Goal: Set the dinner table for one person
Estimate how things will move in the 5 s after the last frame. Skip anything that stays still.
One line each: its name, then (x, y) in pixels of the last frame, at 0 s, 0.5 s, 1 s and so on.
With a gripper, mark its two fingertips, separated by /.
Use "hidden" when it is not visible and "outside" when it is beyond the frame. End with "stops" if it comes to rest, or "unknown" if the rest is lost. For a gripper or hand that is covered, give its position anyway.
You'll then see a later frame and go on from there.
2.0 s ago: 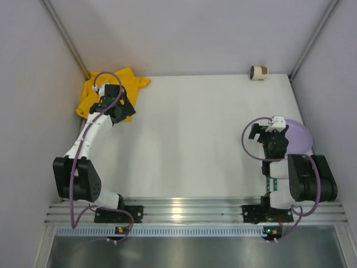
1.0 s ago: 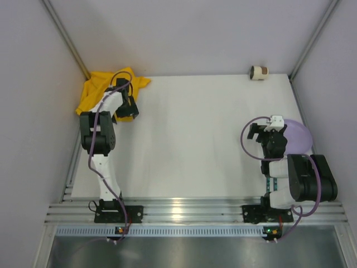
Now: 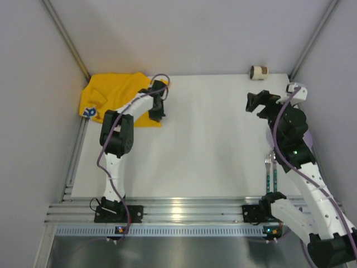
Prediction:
yellow placemat: (122, 99) (170, 127) (180, 132) stops
cream cup with brown band: (259, 73) (259, 73) (259, 73) (259, 73) (259, 73) (265, 73) (269, 75) (271, 78) hidden hidden hidden
robot's left gripper: (158, 121)/(158, 121) (205, 125)/(224, 123) (159, 143)/(177, 140) (157, 151)/(175, 148) (164, 144)/(180, 140) (164, 138)/(180, 133) (165, 137)/(181, 132) (166, 135)/(181, 130) (165, 139)/(180, 134) (167, 139)/(182, 134) (171, 137)/(185, 131)
robot's right gripper: (250, 93)/(271, 98) (253, 111)/(275, 116) (247, 59)/(270, 65) (241, 71)/(259, 75) (249, 71)/(265, 75) (258, 71)/(274, 75) (267, 77)/(267, 77) (270, 77)/(275, 78) (261, 71)/(280, 74) (266, 85)/(283, 87) (262, 84)/(280, 87)

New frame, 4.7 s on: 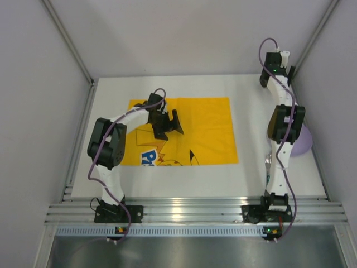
cream cup with brown band: hidden hidden hidden hidden hidden (248, 108) (236, 142) (237, 156) (241, 166) (240, 177) (232, 183)
robot's left gripper: (168, 139)/(183, 133) (172, 136)/(186, 130) (172, 135)/(186, 128) (173, 134)/(186, 126) (172, 134)/(186, 127) (166, 135)/(181, 130) (163, 130)/(179, 125) (174, 135)/(191, 133) (172, 140)/(189, 137) (166, 143)/(184, 139) (166, 142)/(184, 138)
robot's right gripper: (269, 81)/(286, 85) (259, 81)/(277, 84) (264, 81)/(279, 84) (278, 85)/(278, 85) (275, 83)/(276, 83) (252, 75)/(252, 75) (226, 96)/(243, 103) (222, 144)/(242, 147) (232, 161)/(252, 159) (242, 164)/(244, 164) (225, 170)/(244, 167)

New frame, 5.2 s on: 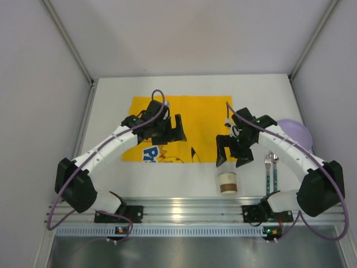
cream cup with brown band: (228, 183) (219, 190) (216, 192) (218, 193) (221, 199) (230, 202) (229, 198) (223, 138) (221, 107) (218, 108) (218, 108)
robot's left gripper: (167, 143)/(186, 140) (163, 151)/(181, 147) (157, 156)/(175, 151) (154, 160)/(171, 154) (152, 160)/(169, 154) (151, 160)/(169, 154) (152, 157)/(171, 153) (153, 147)/(172, 143) (148, 141)/(167, 138) (152, 137)/(172, 135) (156, 142)/(175, 139)
robot's right gripper: (217, 165)/(236, 166) (207, 167)/(222, 170) (197, 170)/(211, 173) (196, 185)/(211, 185) (213, 196)/(225, 194) (222, 208)/(224, 207) (224, 198)/(224, 198) (217, 135)/(218, 134) (215, 107)/(216, 107) (213, 109)/(232, 106) (261, 129)/(280, 134)

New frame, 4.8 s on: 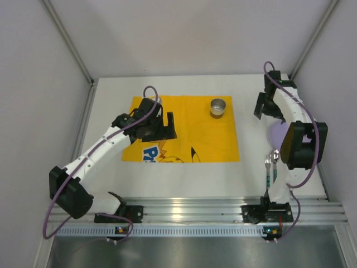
purple plate: (291, 137) (289, 137) (287, 138) (243, 111) (178, 113) (174, 120) (172, 126) stops
fork with teal handle: (268, 174) (268, 174) (265, 175) (264, 175) hidden hidden (264, 175) (264, 175) (264, 175) (263, 175) (257, 173)
robot's left gripper: (156, 139)/(176, 137) (150, 143)/(169, 139) (148, 146)/(167, 141) (149, 143)/(169, 139) (109, 147)/(128, 135) (101, 157)/(120, 145) (110, 149)/(132, 141) (135, 147)/(155, 143) (139, 148)/(158, 143) (137, 153)/(156, 147) (136, 153)/(155, 147)
robot's right gripper: (260, 119)/(280, 122) (261, 134)/(274, 137) (268, 135)/(269, 135) (241, 100)/(241, 100) (160, 115)/(161, 115) (162, 128)/(162, 128) (167, 130)/(185, 123) (250, 144)/(263, 150) (257, 163)/(269, 173) (259, 169)/(268, 176) (259, 174)/(261, 175)

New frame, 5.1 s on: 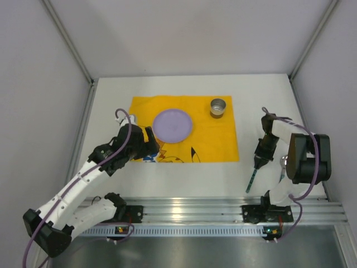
fork with teal handle: (255, 173) (237, 129) (229, 123) (179, 114) (149, 126) (147, 133) stops
robot's left gripper: (140, 152)/(159, 146) (198, 132)/(215, 135) (228, 134)/(230, 135) (191, 127)/(192, 127) (146, 133)/(147, 133) (148, 141)/(149, 141) (141, 141)/(149, 137) (136, 137)/(145, 131) (144, 144)/(151, 139) (145, 139)/(152, 134) (142, 143)/(150, 138)
robot's right gripper: (257, 167)/(258, 167) (239, 122)/(241, 123) (231, 118)/(232, 119) (221, 109)/(233, 123) (221, 116)/(233, 130) (222, 128)/(235, 142) (233, 132)/(249, 143) (261, 150)/(278, 165) (277, 167)/(292, 184) (278, 172)/(287, 181) (281, 174)/(281, 174)

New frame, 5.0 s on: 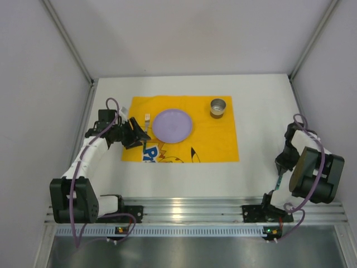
spoon with teal handle: (281, 173) (282, 173) (282, 173) (280, 172) (264, 161) (228, 131) (206, 131) (204, 136) (201, 136) stops
robot's left gripper: (142, 143)/(150, 138) (136, 142)/(145, 137) (135, 147)/(144, 142) (135, 148)/(144, 142) (134, 152)/(143, 146) (133, 150)/(142, 144) (130, 145)/(140, 139) (128, 147)/(138, 141) (127, 146)/(137, 140) (118, 144)/(130, 138) (111, 150)/(123, 146)
robot's right gripper: (281, 174)/(281, 174) (260, 130)/(261, 130) (274, 155)/(291, 168) (277, 163)/(284, 169) (277, 160)/(278, 160) (237, 114)/(237, 114) (199, 123)/(200, 123) (204, 127)/(204, 127) (202, 125)/(206, 126) (204, 120)/(212, 122) (213, 127)/(232, 128)

